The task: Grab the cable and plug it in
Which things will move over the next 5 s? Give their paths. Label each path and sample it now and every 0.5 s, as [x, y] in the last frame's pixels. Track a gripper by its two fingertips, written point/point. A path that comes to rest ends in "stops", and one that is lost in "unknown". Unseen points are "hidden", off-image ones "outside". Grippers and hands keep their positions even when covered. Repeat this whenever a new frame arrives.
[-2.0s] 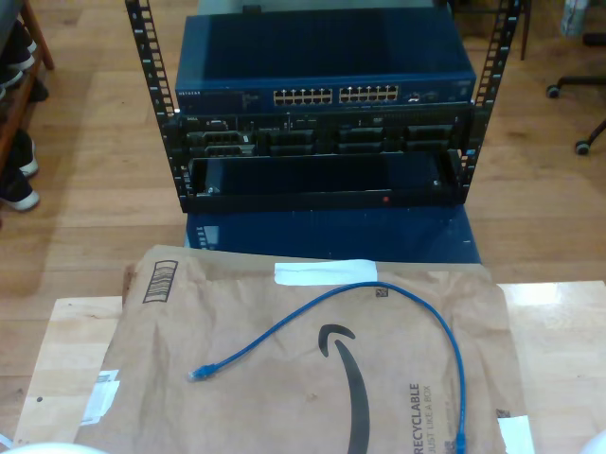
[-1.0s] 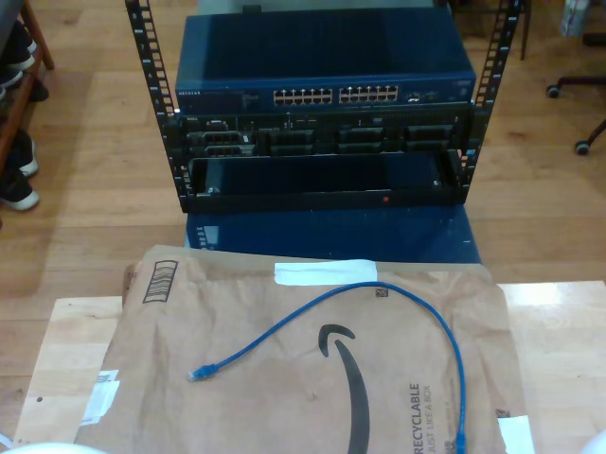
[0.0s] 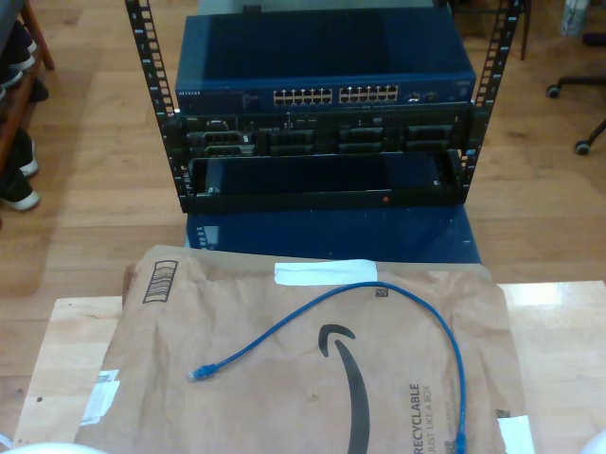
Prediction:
blue ethernet cable: [352, 286] [352, 286] [352, 286] [352, 286] [352, 286] [352, 286] [352, 286] [352, 286] [352, 286] [352, 286] [361, 302]
robot's left gripper: outside outside outside outside outside outside outside/[23, 425] [51, 417]/[70, 359] [72, 414]/[90, 357] [74, 404]/[92, 348] [75, 401]/[92, 345]
robot's right gripper: outside outside outside outside outside outside [595, 311]/outside [366, 299]/[386, 352] [252, 310]/[274, 358] [252, 333]/[270, 368] [256, 342]/[263, 355]

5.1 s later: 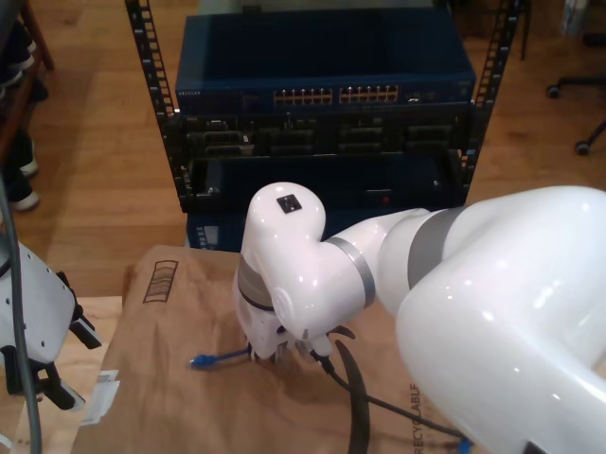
blue ethernet cable: [362, 305] [438, 317] [398, 334] [375, 337] [367, 339] [360, 341] stops
robot's left gripper: [75, 400]/[92, 344] [144, 296]/[155, 249] [181, 272]/[194, 224] [192, 265]/[209, 215] [196, 266]/[213, 223] [211, 252]/[223, 222] [213, 256]/[224, 235] [209, 259]/[220, 240] [206, 263]/[215, 248] [203, 263]/[211, 250] [202, 261]/[209, 249]
robot's right gripper: [257, 343]/[261, 351] [340, 306]/[341, 311] [317, 301]/[316, 306] [308, 289]/[307, 293] [296, 285]/[296, 290] [289, 290]/[290, 294] [285, 293]/[285, 298] stops

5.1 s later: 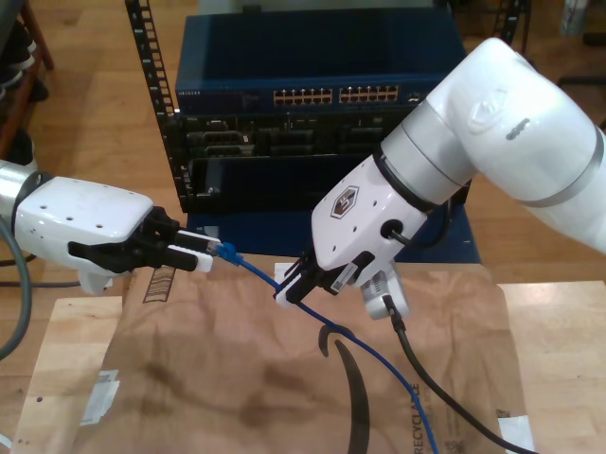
blue ethernet cable: [358, 341] [357, 341] [357, 341] [357, 341] [357, 341] [344, 332] [351, 302] [354, 296] [354, 289] stops
robot's left gripper: [201, 261]/[207, 250] [199, 260]/[205, 249] [200, 257]/[206, 246] [205, 254]/[210, 246] [209, 253]/[212, 248] [210, 253]/[212, 250] [209, 200]/[213, 199] [201, 202]/[205, 202] [189, 188]/[196, 189] [185, 188]/[192, 188] [184, 190]/[191, 190]
robot's right gripper: [286, 294]/[286, 298] [285, 293]/[285, 297] [285, 294]/[285, 298] [285, 294]/[286, 298] [285, 295]/[285, 299] [283, 212]/[288, 260] [285, 127]/[288, 197] [247, 170]/[260, 245] [216, 157]/[229, 237] [217, 156]/[228, 229] [217, 158]/[226, 221]

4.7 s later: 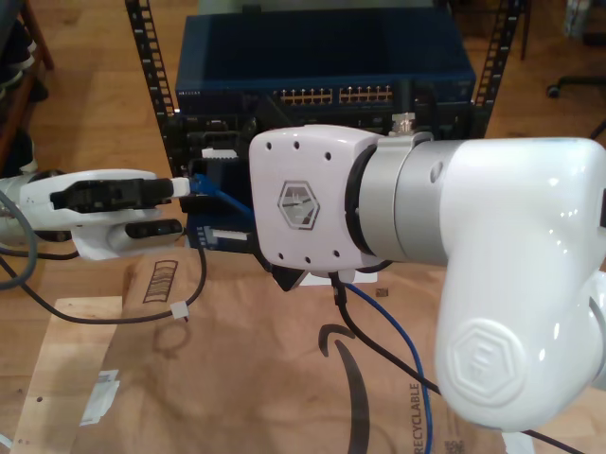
blue ethernet cable: [352, 288] [352, 288] [375, 277] [397, 267] [407, 257] [498, 264] [535, 288] [540, 301] [529, 297] [515, 291] [502, 284]
robot's left gripper: [185, 189]/[192, 189] [184, 190]/[191, 191] [190, 191]/[197, 192] [191, 191]/[198, 191] [145, 186]/[208, 192] [79, 243]/[117, 242] outside outside outside outside outside
robot's right gripper: [217, 159]/[227, 226] [217, 161]/[224, 217] [216, 169]/[222, 209] [216, 177]/[220, 203] [223, 167]/[224, 178] [344, 140]/[343, 150] [440, 151]/[438, 160] [467, 159]/[466, 167] [414, 173]/[415, 180] [399, 163]/[399, 170] [397, 151]/[397, 158]

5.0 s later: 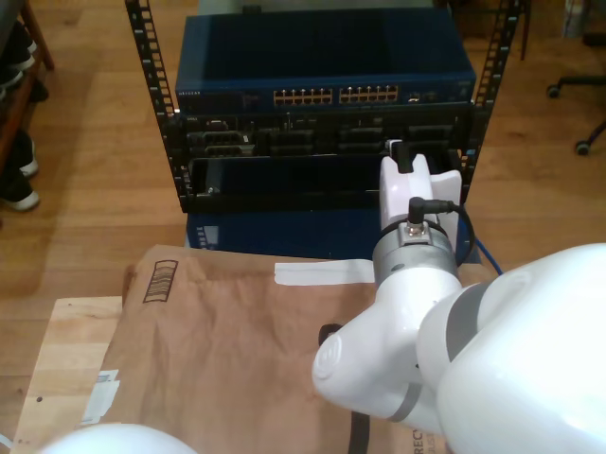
blue ethernet cable: [502, 284] [511, 293] [526, 306] [505, 293] [500, 285] [496, 276] [491, 269] [486, 268] [480, 266] [475, 263] [474, 253]
robot's right gripper: [397, 151]/[397, 158] [414, 164]/[414, 171] [421, 171]/[421, 178] [410, 168]/[411, 175] [389, 152]/[391, 159] [391, 124]/[393, 130] [416, 131]/[416, 137] [426, 110]/[425, 116] [424, 115]/[423, 121] [405, 109]/[404, 115] [405, 103]/[404, 109]

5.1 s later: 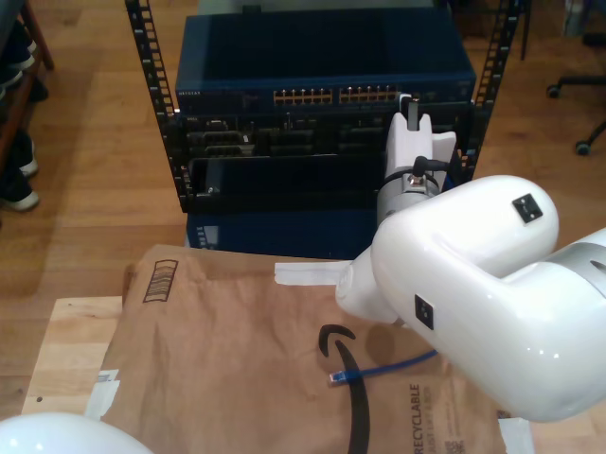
robot's right gripper: [406, 103]/[405, 109] [396, 102]/[395, 108] [395, 102]/[394, 108] [393, 101]/[392, 107] [398, 102]/[397, 108] [399, 99]/[398, 104] [402, 99]/[401, 104] [401, 99]/[400, 104] [398, 98]/[397, 104] stops

